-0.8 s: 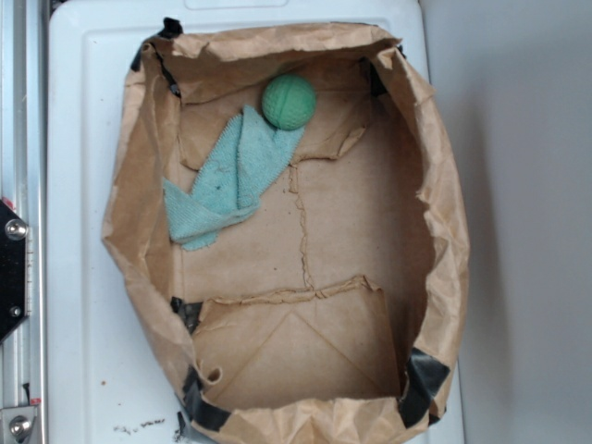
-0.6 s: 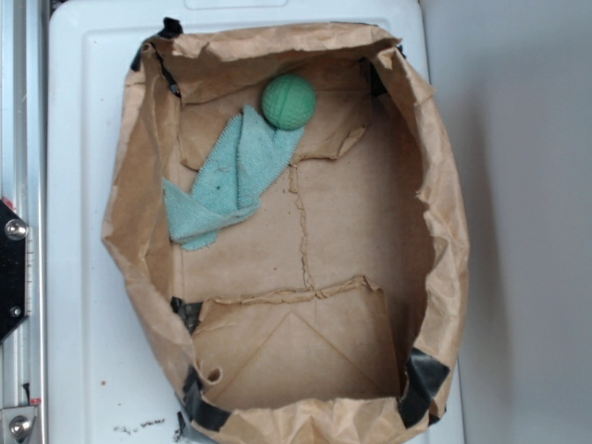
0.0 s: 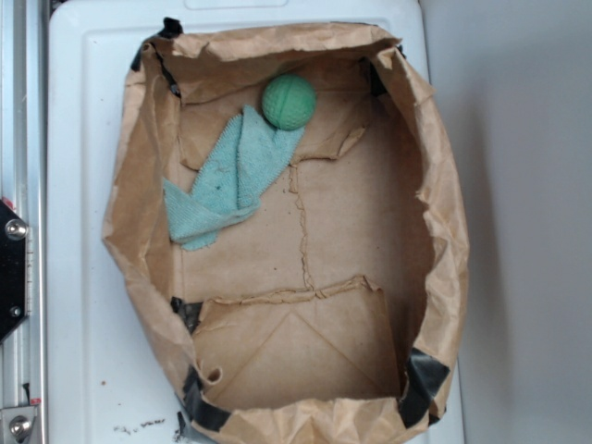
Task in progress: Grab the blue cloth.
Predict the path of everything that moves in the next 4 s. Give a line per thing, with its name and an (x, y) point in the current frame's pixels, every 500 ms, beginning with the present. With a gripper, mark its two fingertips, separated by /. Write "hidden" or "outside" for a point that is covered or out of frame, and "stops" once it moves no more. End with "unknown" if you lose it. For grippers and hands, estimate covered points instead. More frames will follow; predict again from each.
light blue cloth: (231, 178) (231, 178) (231, 178) (231, 178) (231, 178) (231, 178) (231, 178) (229, 188) (227, 198)
black robot gripper: outside (153, 162)/(148, 319) (205, 153)/(207, 294) (245, 148)/(250, 275) (250, 148)/(254, 273) (239, 151)/(244, 273) (240, 157)/(245, 259) (244, 173)/(248, 240) (247, 188)/(251, 222)

